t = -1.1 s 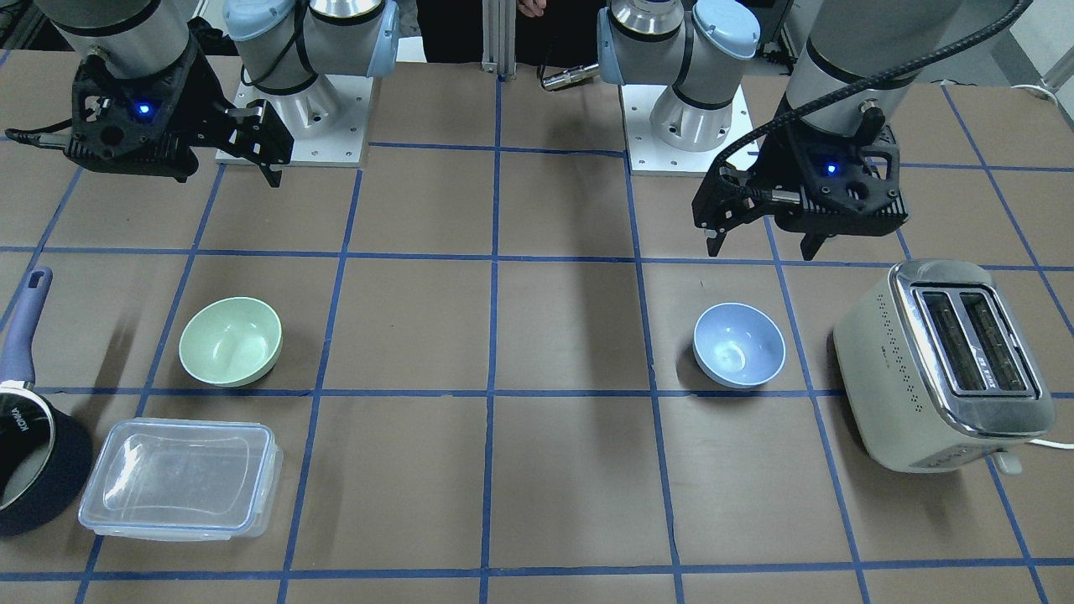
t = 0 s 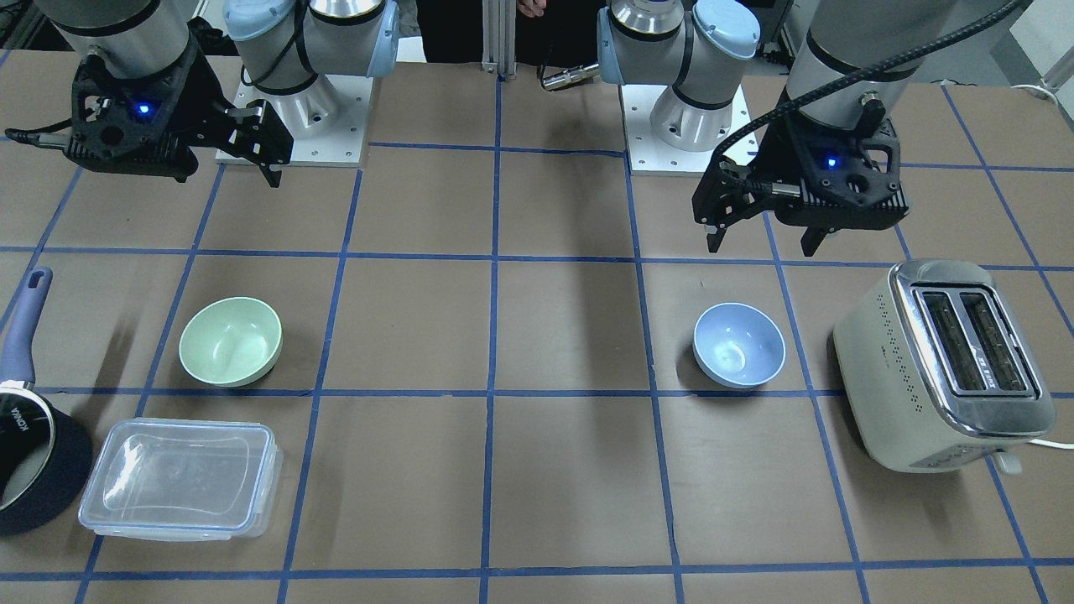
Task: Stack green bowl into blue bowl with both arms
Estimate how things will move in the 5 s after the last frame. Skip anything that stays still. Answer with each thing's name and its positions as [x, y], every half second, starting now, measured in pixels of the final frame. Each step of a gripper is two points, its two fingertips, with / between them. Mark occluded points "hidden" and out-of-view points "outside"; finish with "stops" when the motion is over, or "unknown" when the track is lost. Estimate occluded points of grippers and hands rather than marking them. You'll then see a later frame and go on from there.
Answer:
blue bowl: [738, 346] [738, 346] [738, 346] [738, 346] [738, 346] [738, 346] [738, 346] [737, 348] [707, 352] [608, 355] [553, 368]
robot's left gripper: [801, 250]/[714, 247] [797, 248]/[711, 243] [787, 248]/[704, 243] [783, 256]/[701, 251] [746, 284]/[676, 276] [716, 314]/[655, 304] [712, 334]/[656, 325] [702, 346]/[674, 342] [682, 351]/[679, 351] [567, 357]/[563, 357] [494, 371]/[490, 371]
robot's right gripper: [274, 182]/[190, 177] [274, 182]/[190, 177] [274, 182]/[190, 178] [274, 183]/[190, 178] [238, 233]/[157, 225] [195, 301]/[122, 291] [206, 334]/[145, 327] [224, 351]/[168, 345] [229, 356]/[180, 351] [210, 347]/[206, 347] [210, 324]/[208, 324]

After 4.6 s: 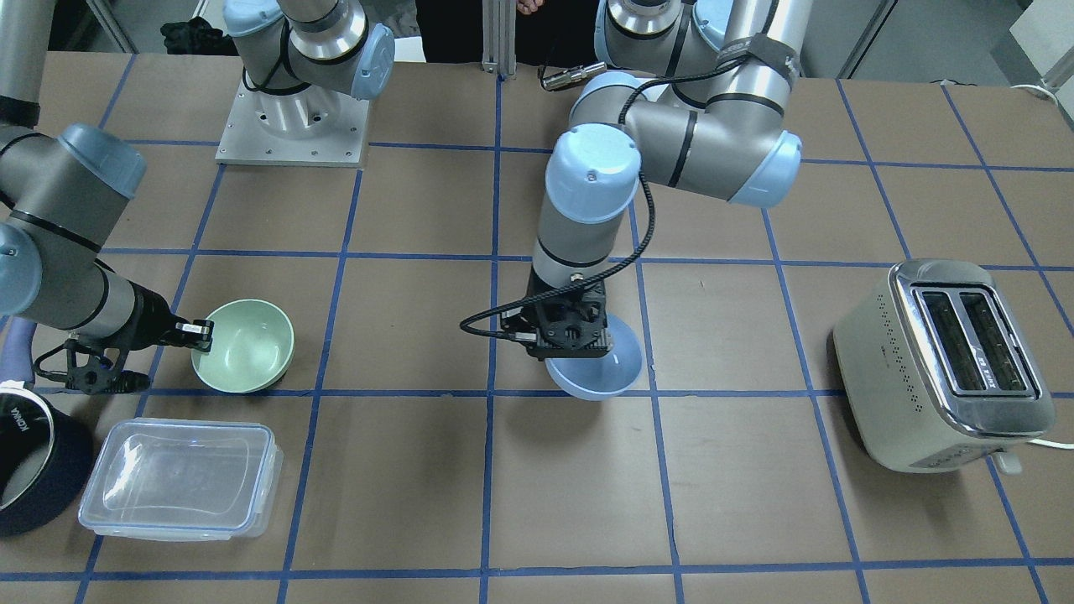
green bowl: [242, 346] [242, 327] [243, 307] [273, 310] [314, 320] [375, 339] [436, 358] [488, 375] [485, 380] stops
blue bowl: [594, 356] [546, 370] [499, 384] [485, 388] stops
robot's left gripper: [550, 357]/[547, 357] [487, 375]/[484, 375] [451, 386]/[446, 387] [530, 391]/[474, 389] [713, 372]/[638, 359] [778, 294]/[695, 279] [807, 243]/[723, 235] [815, 230]/[730, 226] stops
robot's right gripper: [210, 345]/[207, 345] [210, 318]/[208, 318] [208, 305]/[205, 305] [215, 310]/[212, 310] [275, 321]/[272, 321] [380, 322]/[377, 322] [436, 353]/[433, 353] [445, 370]/[442, 370] [442, 369]/[433, 368] [413, 367]/[353, 360] [316, 293]/[242, 287]

